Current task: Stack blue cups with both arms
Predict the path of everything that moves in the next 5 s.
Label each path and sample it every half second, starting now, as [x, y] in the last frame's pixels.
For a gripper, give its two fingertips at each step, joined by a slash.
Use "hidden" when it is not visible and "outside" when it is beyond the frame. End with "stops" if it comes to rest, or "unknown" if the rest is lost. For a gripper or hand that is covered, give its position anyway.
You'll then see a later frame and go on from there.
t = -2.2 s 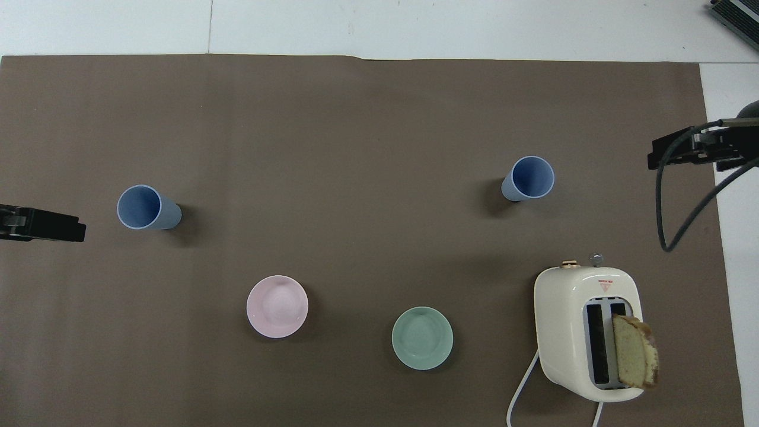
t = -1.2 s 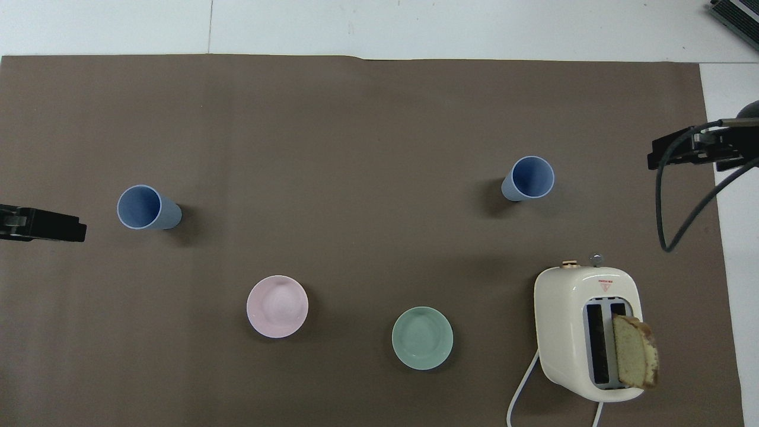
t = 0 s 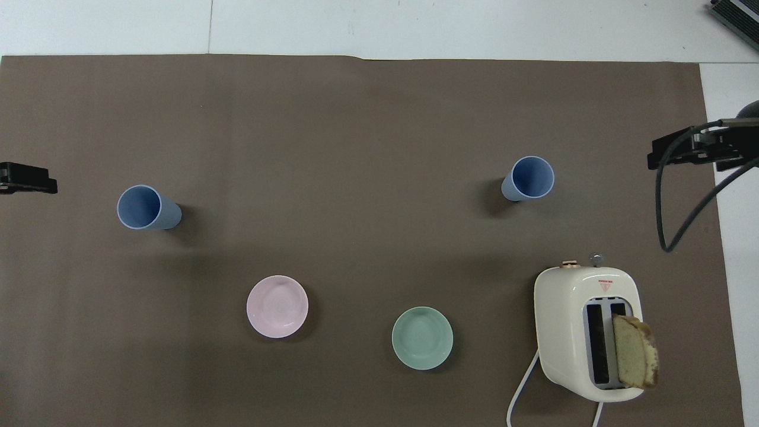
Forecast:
blue cup: [147, 208] [147, 208] [147, 208] [147, 208] [147, 205] [159, 173] [240, 171] [304, 185] [345, 198] [351, 205] [355, 209]
robot's left gripper: [47, 187]/outside [102, 199]/[54, 207] [125, 200]/[79, 207] [138, 206]/[94, 213] [129, 202]/[120, 204] [124, 176]/[123, 176] [213, 165]/[212, 166] [303, 182]/[301, 182] [326, 197]/[324, 197] [333, 205]/[331, 205] [341, 203]/[326, 206]

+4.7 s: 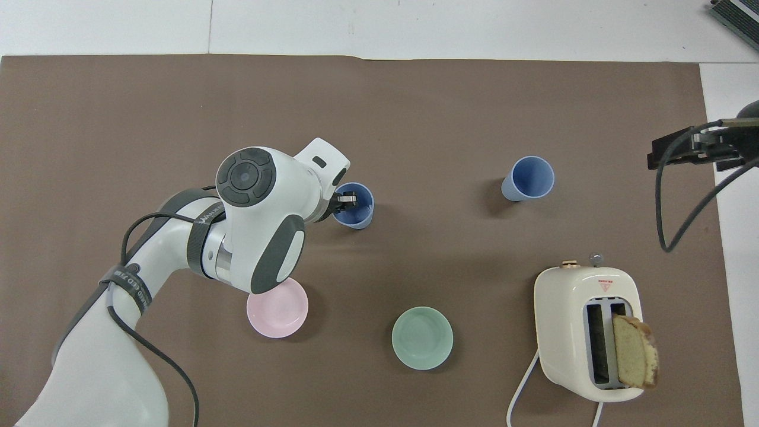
blue cup: [529, 179] [529, 179] [529, 179] [529, 179] [529, 179] [529, 179] [529, 179] [529, 179] [527, 179] [510, 165] [468, 157]
robot's left gripper: [335, 205]/[333, 205] [344, 199]/[315, 203] [290, 181]/[243, 188] [200, 191]/[148, 191] [144, 200]/[88, 197] [105, 212]/[38, 207] [96, 219]/[27, 214] stops
robot's right gripper: [718, 163]/[653, 162] [718, 163]/[653, 162] [718, 163]/[653, 161] [710, 153]/[646, 152] [651, 158]/[596, 159] [604, 165]/[556, 167] [587, 168]/[543, 170] [572, 177]/[532, 179] [548, 179]/[540, 180] [541, 166]/[539, 166] [488, 160]/[486, 160]

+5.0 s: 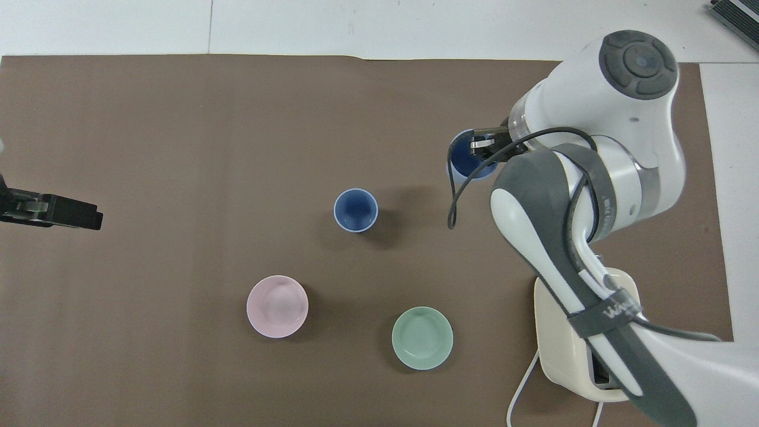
blue cup: [471, 157] [399, 167] [362, 182] [356, 188] [355, 191] [354, 195] [350, 203] [352, 206] stops
robot's right gripper: [491, 159]/[489, 160] [417, 171]/[415, 171] [387, 188]/[384, 188] [384, 192]/[381, 192] [381, 192]/[379, 192] [380, 195]/[378, 195] [374, 205]/[372, 205] [377, 210]/[375, 210] stops

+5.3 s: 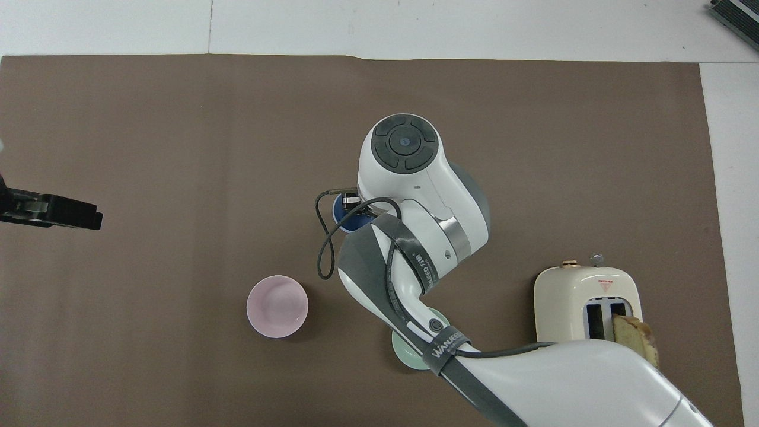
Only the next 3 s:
robot's right gripper: [387, 212]/[374, 212] [441, 194]/[392, 193] [528, 171]/[473, 172] [632, 162]/[572, 166] [676, 163]/[611, 167] [702, 165]/[636, 166] [711, 166]/[644, 166]

